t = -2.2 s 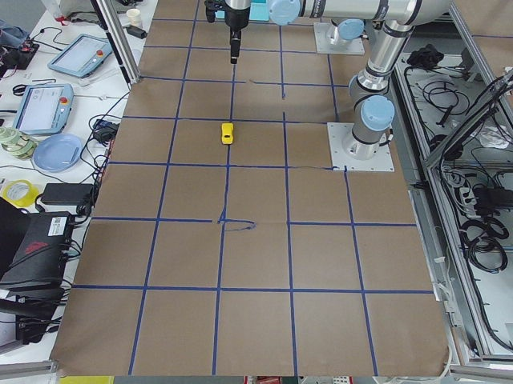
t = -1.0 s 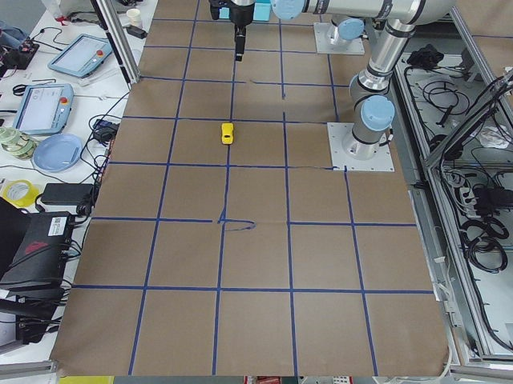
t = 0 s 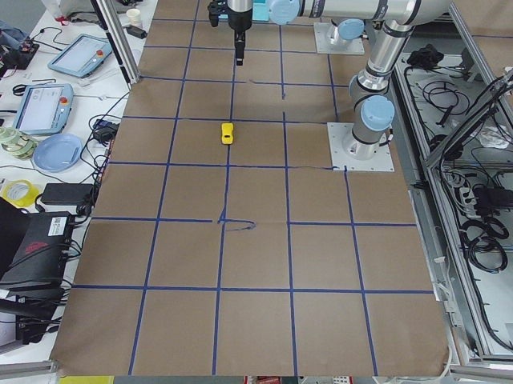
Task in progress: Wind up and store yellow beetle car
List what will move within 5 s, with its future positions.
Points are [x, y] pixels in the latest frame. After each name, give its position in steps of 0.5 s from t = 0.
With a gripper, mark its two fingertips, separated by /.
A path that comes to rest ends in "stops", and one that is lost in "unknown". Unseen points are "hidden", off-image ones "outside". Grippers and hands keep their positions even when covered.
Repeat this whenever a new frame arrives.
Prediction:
right gripper: [240, 65]/[240, 62] [237, 68]/[237, 66] [237, 69]/[237, 66] [236, 69]/[236, 66] [233, 80]/[238, 77] [228, 95]/[243, 91] [224, 110]/[247, 106] [220, 118]/[242, 115] [217, 125]/[236, 124] [216, 129]/[234, 129] [217, 133]/[232, 132]

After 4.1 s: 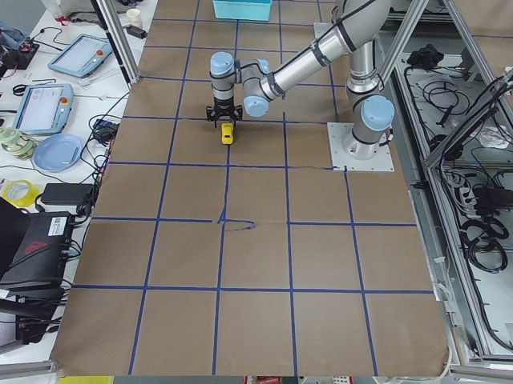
yellow beetle toy car: [227, 133] [226, 134] [225, 135] [224, 137] [224, 138] [225, 139] [226, 142] [227, 147] [228, 151] [229, 155] [230, 158]
right gripper: [216, 127]/[235, 126] [216, 130]/[233, 130] [217, 134]/[232, 133] [218, 137]/[230, 136] [219, 138]/[231, 137] [219, 139]/[231, 139] [220, 142]/[232, 141] [221, 146]/[233, 145] [222, 150]/[234, 150] [223, 154]/[235, 153] [223, 158]/[237, 157]

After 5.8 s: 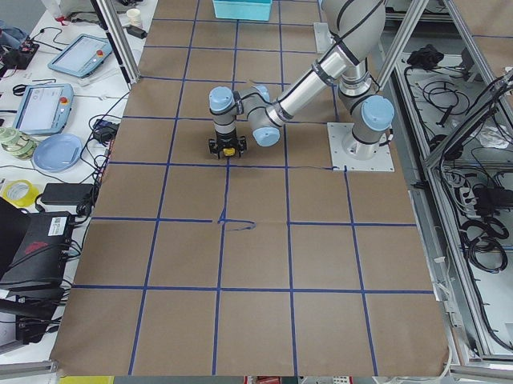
yellow beetle toy car: [229, 145] [226, 101] [222, 57] [220, 33] [220, 26] stops
right gripper: [219, 158]/[240, 157] [219, 157]/[240, 156] [219, 156]/[240, 154] [219, 153]/[239, 150] [218, 149]/[238, 144] [222, 129]/[237, 122] [230, 96]/[236, 89] [236, 73]/[236, 66] [240, 64]/[240, 61] stops

